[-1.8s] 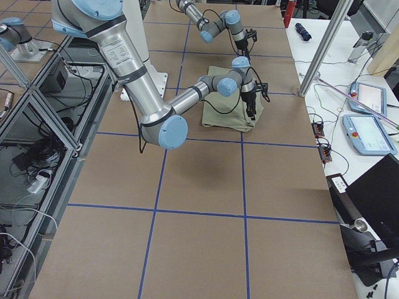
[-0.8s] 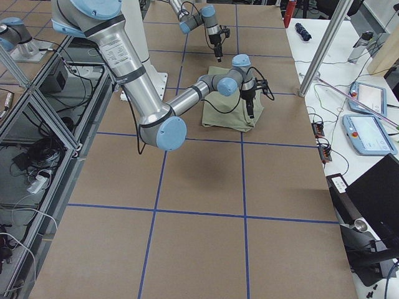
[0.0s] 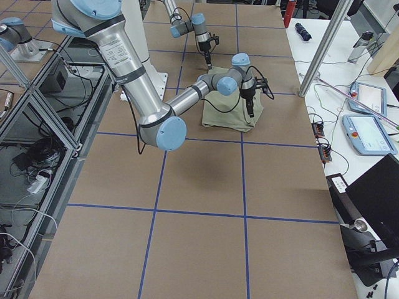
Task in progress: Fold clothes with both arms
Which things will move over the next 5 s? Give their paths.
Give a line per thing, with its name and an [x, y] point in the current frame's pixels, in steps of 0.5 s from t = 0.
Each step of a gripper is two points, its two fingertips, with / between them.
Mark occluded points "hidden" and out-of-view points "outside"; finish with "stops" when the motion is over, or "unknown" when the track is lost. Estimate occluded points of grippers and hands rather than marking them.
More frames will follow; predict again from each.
olive green shirt: [231, 100] [231, 100] [231, 96] [230, 92] [239, 86] [248, 82] [250, 80] stops
robot's left gripper: [210, 68]/[210, 70] [210, 68]/[210, 70] [210, 69]/[210, 69] [221, 59]/[221, 59] [248, 54]/[248, 54] [267, 54]/[267, 55] [267, 51]/[266, 55] [262, 48]/[260, 55] stops
robot's right gripper: [252, 106]/[252, 117] [252, 106]/[252, 117] [252, 106]/[252, 117] [251, 106]/[252, 117] [251, 106]/[251, 117] [250, 104]/[250, 115] [245, 94]/[243, 105] [242, 88]/[239, 97] [238, 94]/[235, 100] [236, 98]/[234, 103] [236, 99]/[235, 103]

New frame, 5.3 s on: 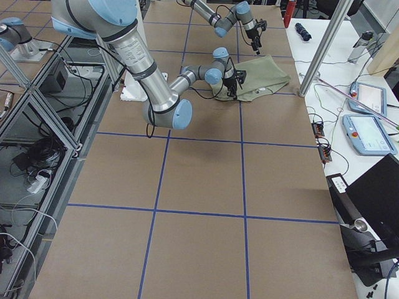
olive green shirt: [251, 80] [241, 84] [232, 88] [229, 89] stops
robot's right gripper: [235, 99]/[235, 100] [226, 96]/[226, 96] [200, 97]/[200, 98] [197, 97]/[196, 102] [203, 90]/[204, 99] [203, 93]/[205, 101] [205, 97]/[206, 102] [205, 96]/[206, 101] [206, 91]/[208, 97] [209, 94]/[210, 99] [210, 95]/[211, 99]

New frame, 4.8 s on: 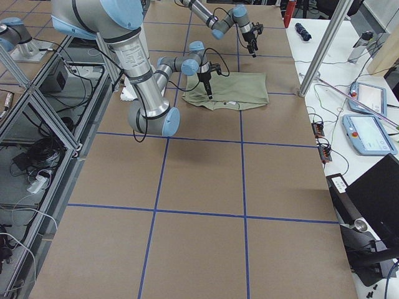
robot's right gripper: [209, 95]/[211, 99] [210, 95]/[212, 99] [211, 97]/[212, 101] [210, 103]/[211, 105] [209, 107]/[210, 109] [214, 94]/[216, 97] [218, 96]/[219, 99] [218, 98]/[220, 100] [219, 100]/[219, 100] [217, 108]/[217, 108] [216, 106]/[218, 111]

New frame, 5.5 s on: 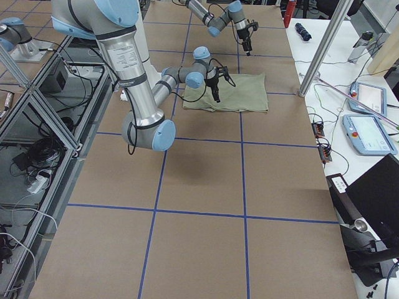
robot's left gripper: [250, 52]/[248, 57] [225, 53]/[223, 55] [197, 61]/[199, 63] [188, 71]/[190, 73] stops
robot's right gripper: [217, 92]/[219, 102] [208, 88]/[205, 101] [202, 87]/[198, 100] [201, 87]/[197, 100] [201, 87]/[197, 100] [201, 87]/[196, 100] [201, 87]/[196, 100] [197, 87]/[190, 99] [190, 91]/[183, 101] [192, 94]/[184, 104] [192, 95]/[185, 105]

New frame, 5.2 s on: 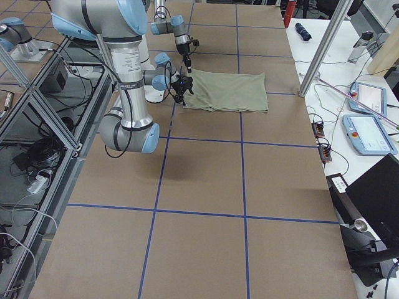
olive green shirt: [226, 92] [226, 91] [226, 91] [224, 90] [213, 87] [207, 86] [210, 87] [212, 88] stops
robot's left gripper: [190, 74]/[190, 74] [190, 73]/[190, 73] [190, 73]/[190, 73] [187, 65]/[187, 65] [178, 44]/[178, 44] [186, 56]/[186, 56] [205, 60]/[205, 60] [217, 65]/[218, 66] [221, 70]/[221, 70] [221, 69]/[222, 70] [223, 61]/[223, 66]
robot's right gripper: [192, 95]/[185, 105] [193, 94]/[186, 103] [193, 95]/[190, 100] [191, 88]/[190, 89] [177, 71]/[176, 72] [189, 75]/[188, 76] [208, 83]/[207, 84] [218, 87]/[218, 88] [222, 95]/[222, 95] [224, 91]/[223, 94] [220, 81]/[216, 90]

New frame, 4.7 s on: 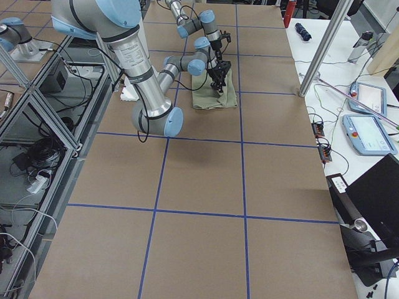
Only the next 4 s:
robot's left gripper: [222, 67]/[222, 69] [223, 61]/[223, 66] [223, 61]/[223, 66] [223, 60]/[223, 65] [221, 62]/[221, 68] [215, 71]/[214, 77] [226, 68]/[226, 76] [245, 60]/[246, 68] [248, 41]/[246, 49]
robot's right gripper: [224, 87]/[222, 92] [216, 81]/[212, 91] [216, 90]/[214, 99] [241, 102]/[240, 110] [255, 101]/[255, 109] [254, 97]/[255, 106] [254, 96]/[255, 106] [253, 98]/[254, 107] [257, 103]/[259, 114]

